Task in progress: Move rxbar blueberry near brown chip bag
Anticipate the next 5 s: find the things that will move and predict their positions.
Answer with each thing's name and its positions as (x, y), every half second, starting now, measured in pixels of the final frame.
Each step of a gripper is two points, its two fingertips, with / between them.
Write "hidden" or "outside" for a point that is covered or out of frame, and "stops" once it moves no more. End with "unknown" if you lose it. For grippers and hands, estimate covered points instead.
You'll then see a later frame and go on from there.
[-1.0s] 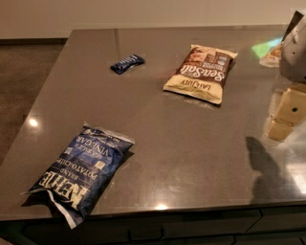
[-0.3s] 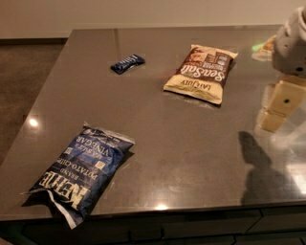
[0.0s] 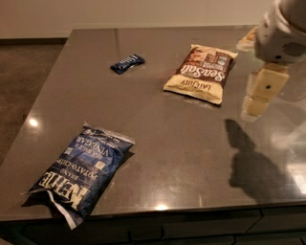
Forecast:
robot gripper: (248, 119)/(238, 47) (225, 99)/(213, 36) (207, 82)/(194, 27) (196, 78)/(178, 25) (187, 76)/(160, 26) (179, 75)/(142, 30) (172, 75)/(124, 38) (170, 74)/(119, 39) (166, 73)/(115, 41) (158, 71)/(106, 44) (151, 70)/(100, 48)

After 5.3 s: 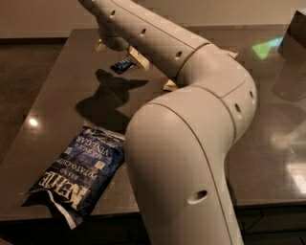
blue rxbar blueberry bar: (128, 64) (128, 64) (128, 64) (128, 64) (127, 64) (127, 65) (128, 64) (129, 59) (134, 52) (143, 51) (152, 60)
robot gripper: (147, 69)/(97, 50) (145, 71)/(100, 56) (142, 72)/(102, 58) (139, 72)/(104, 59) (134, 71)/(109, 61) (130, 70)/(114, 63) (129, 68)/(118, 62) (132, 63)/(120, 56) (140, 56)/(125, 48) (149, 56)/(134, 47) (158, 65)/(144, 56)

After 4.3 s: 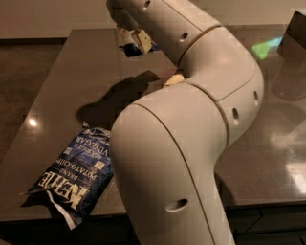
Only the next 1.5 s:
blue rxbar blueberry bar: (140, 48) (149, 57) (159, 66) (165, 72)
robot gripper: (146, 53)/(131, 44) (155, 62)/(140, 53) (164, 71)/(150, 62) (170, 78)/(157, 68)

